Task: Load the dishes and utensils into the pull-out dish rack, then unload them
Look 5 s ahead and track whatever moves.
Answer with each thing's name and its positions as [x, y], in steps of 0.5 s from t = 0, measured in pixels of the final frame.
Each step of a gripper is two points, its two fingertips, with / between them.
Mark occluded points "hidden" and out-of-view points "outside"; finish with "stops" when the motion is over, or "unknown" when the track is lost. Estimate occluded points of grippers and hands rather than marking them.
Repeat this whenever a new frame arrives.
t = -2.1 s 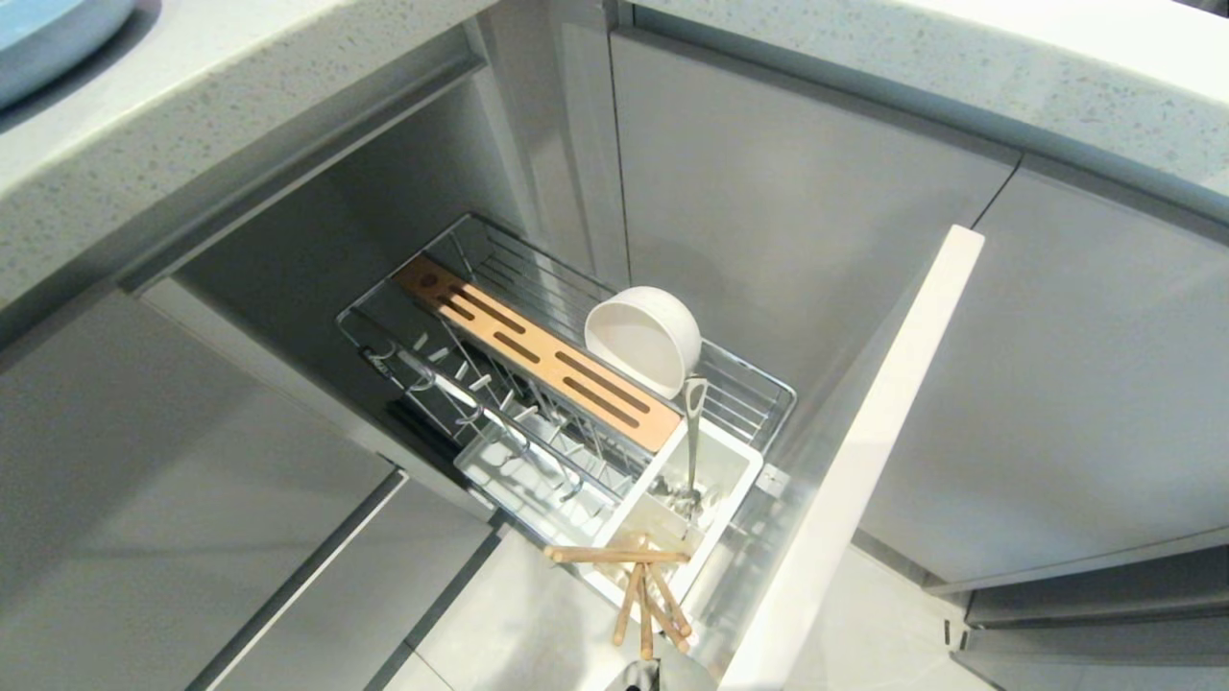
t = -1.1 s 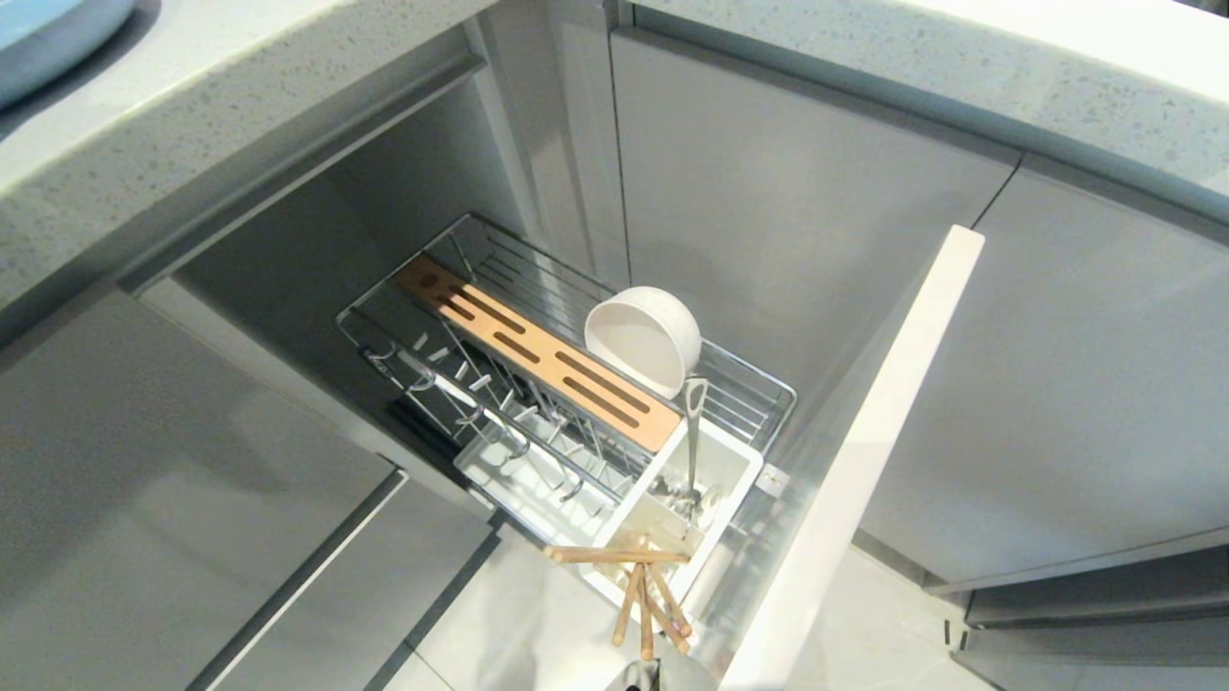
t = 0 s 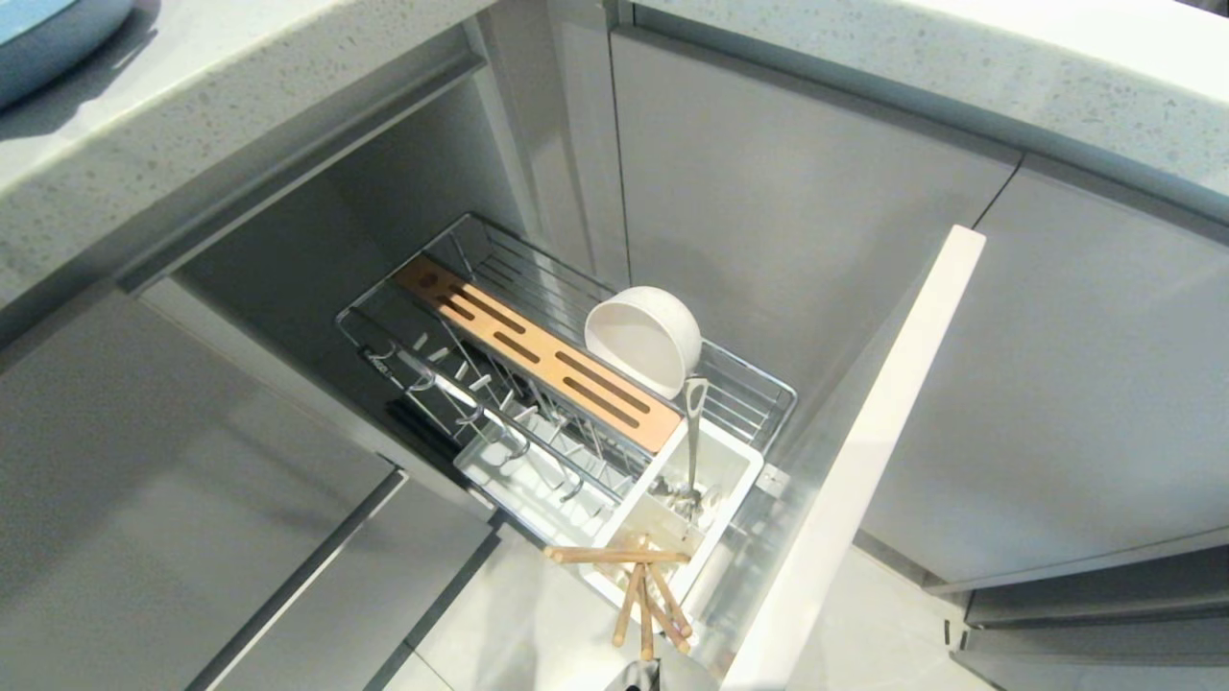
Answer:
blue plate: [35, 27] [35, 27] [35, 27] [35, 27] [35, 27] [33, 26] [26, 20] [10, 6] hidden hidden hidden
robot's left gripper: outside [39, 14]/outside [53, 27]/[200, 0] [61, 36]/[208, 12] [86, 44]/[193, 29] [135, 39]/[167, 35] [122, 13]/[139, 12] outside outside stops

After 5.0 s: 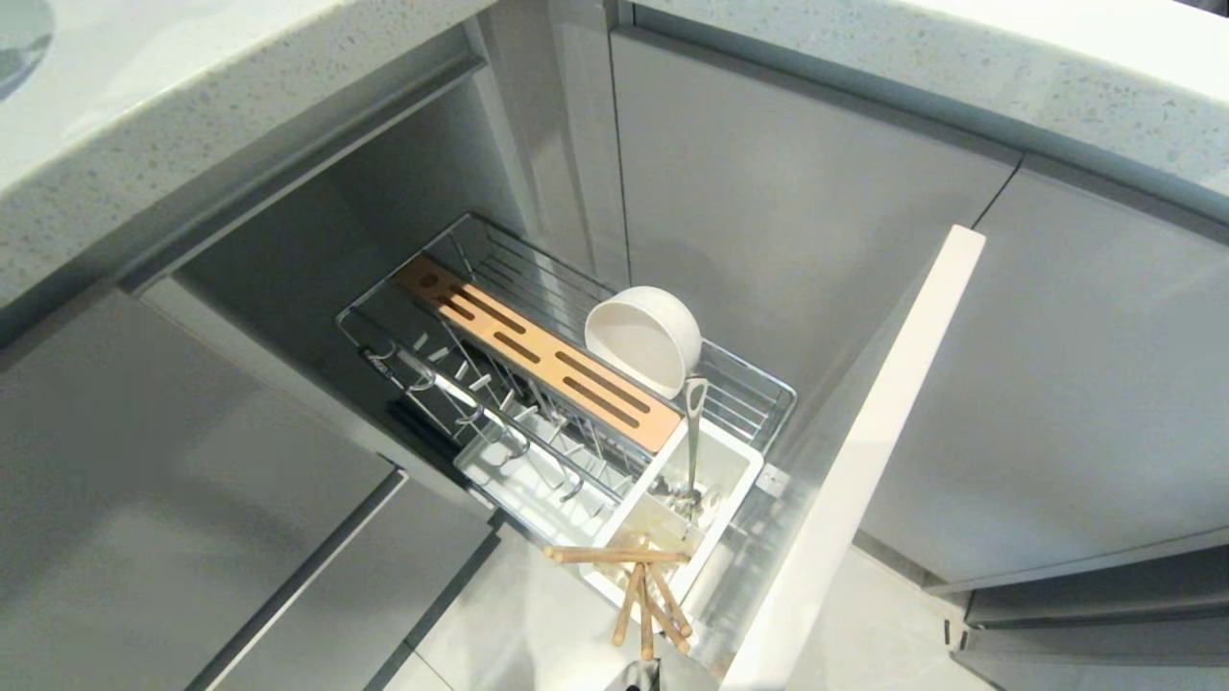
blue plate: hidden hidden [75, 41] [157, 171] [349, 164] [537, 243] [576, 302] [560, 291] [568, 309] [578, 322] [538, 288]
robot's left gripper: outside outside outside outside outside [513, 63]/[514, 56] [554, 146]/[557, 140] [526, 141]/[527, 136] [526, 169]/[528, 164] [540, 179]/[542, 174] [483, 128]/[485, 122]

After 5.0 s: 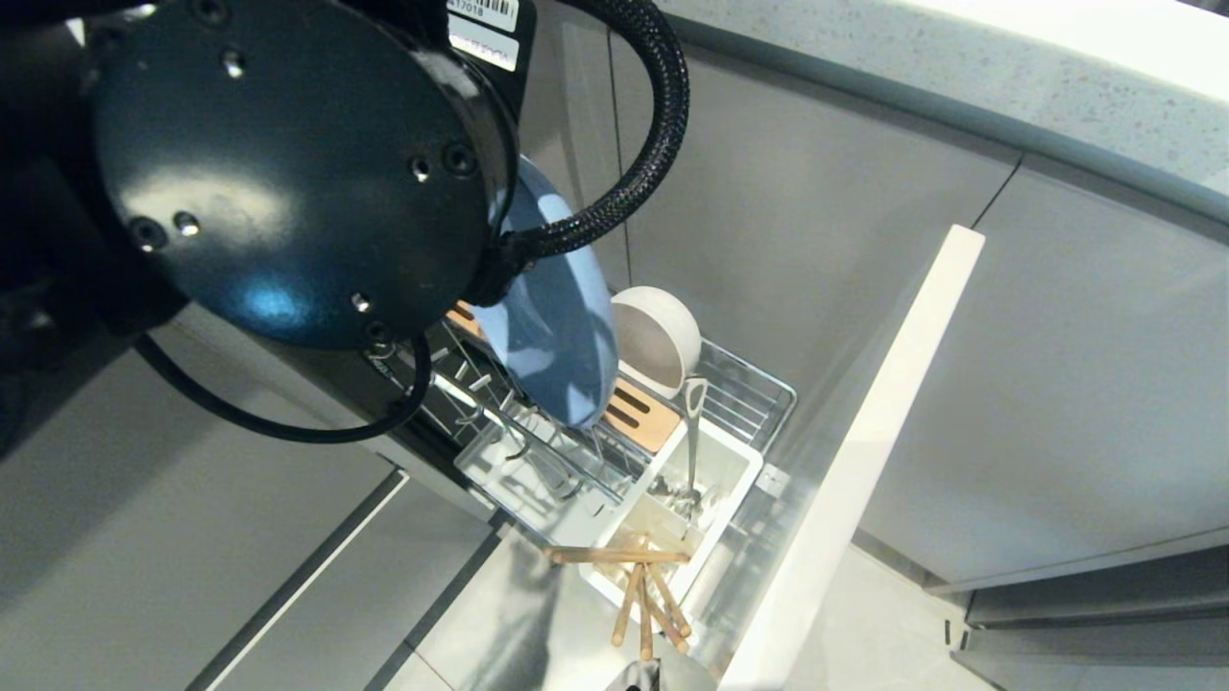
blue plate: [538, 288] [504, 306] [515, 346] [532, 375] [538, 380] [543, 374] [550, 377] [556, 380] [559, 395] [553, 402] [547, 399]
robot's left gripper: [483, 128]/[485, 122] [442, 140]/[443, 134] [454, 199]/[455, 194] [476, 240]/[477, 236] [483, 245]/[484, 241] [474, 223]/[475, 218] [480, 225]/[480, 220] [497, 262]/[498, 258] [509, 291]/[510, 287] [514, 318]/[516, 314] [511, 332]/[521, 307]

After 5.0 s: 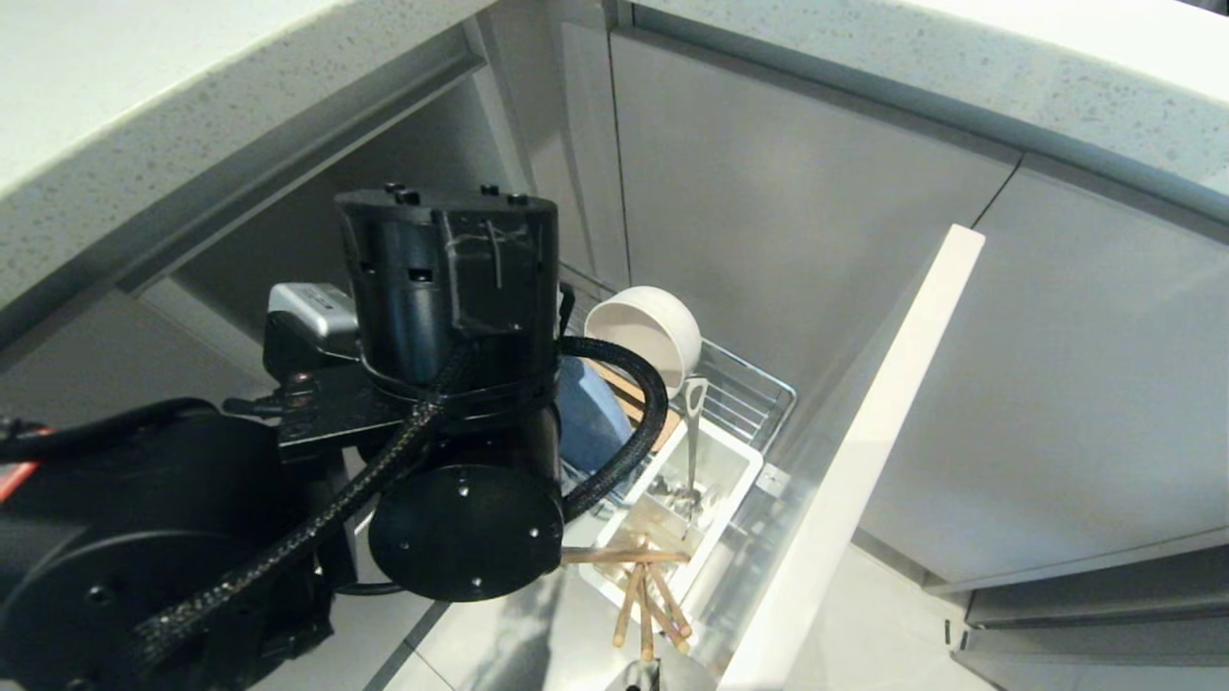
robot's left gripper: [511, 332]/[521, 307] [500, 361]/[534, 272] [488, 354]/[541, 238] [503, 278]/[504, 276] [488, 39]/[490, 36] outside outside outside outside stops

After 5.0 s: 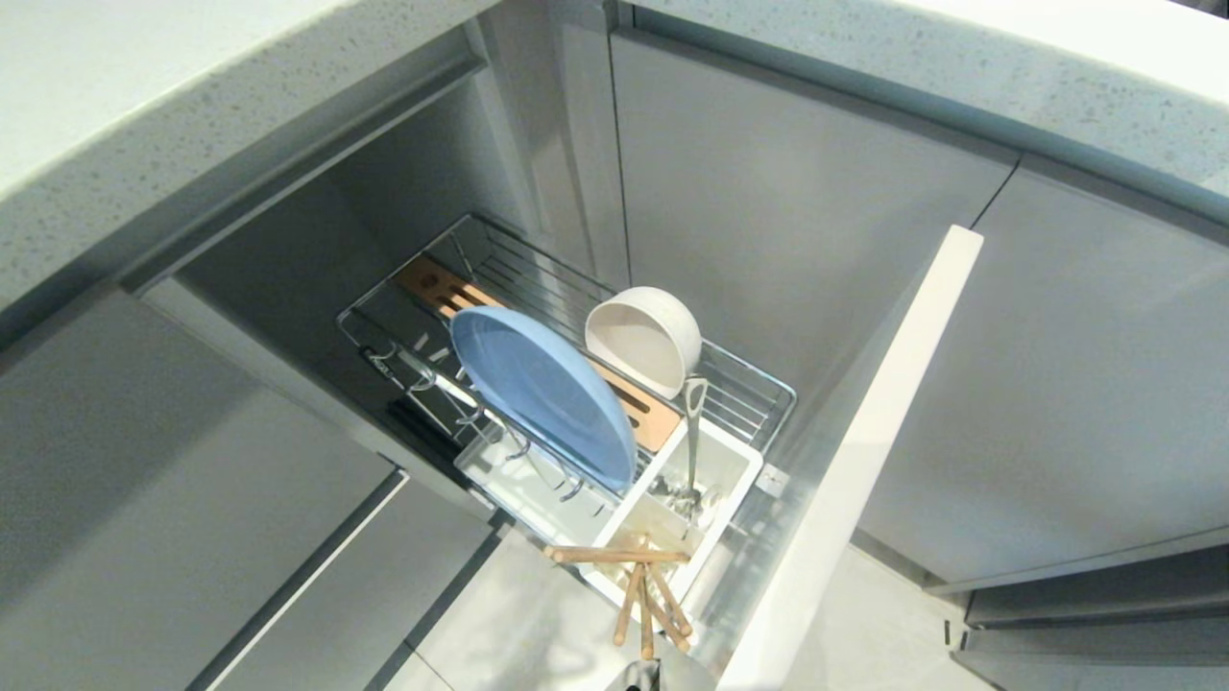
robot's left gripper: outside outside outside outside outside outside outside outside outside outside [662, 185]/[664, 182]

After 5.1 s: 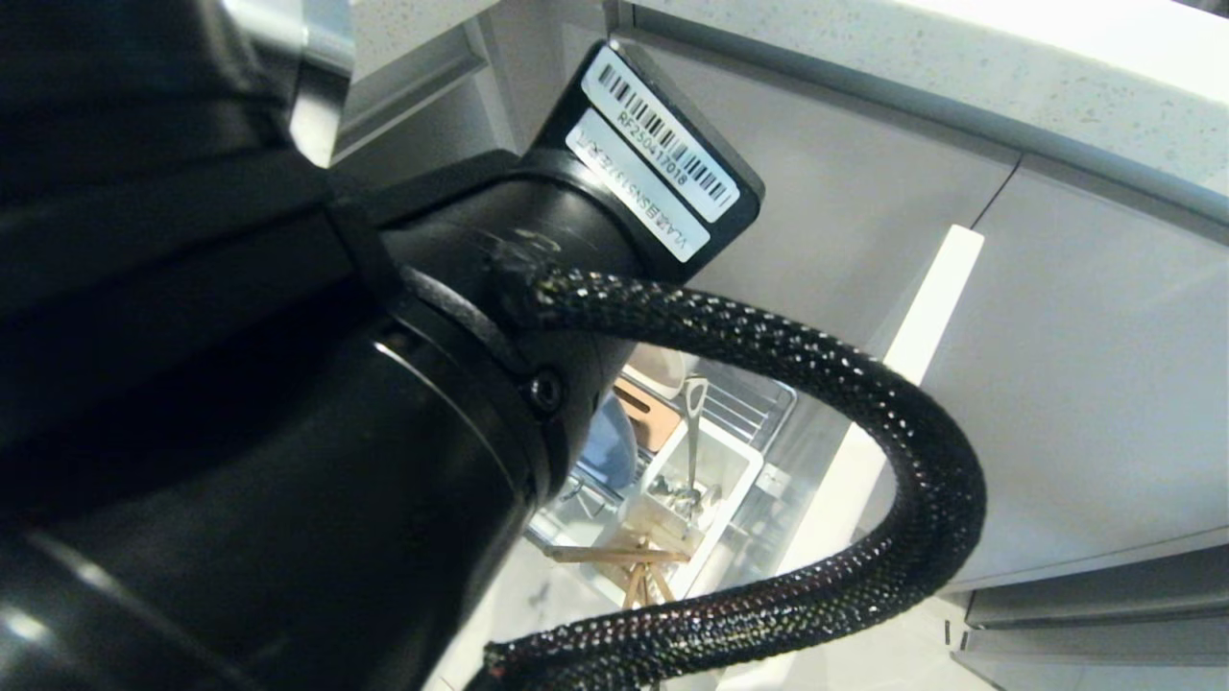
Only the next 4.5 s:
robot's left gripper: [663, 198]/[665, 196] [637, 271]/[639, 269] [568, 357]/[614, 321] [514, 396]/[612, 306] [484, 422]/[582, 321] [488, 416]/[577, 311] [499, 408]/[581, 303] [519, 398]/[585, 312] [549, 354]/[556, 345] [534, 334]/[542, 323]

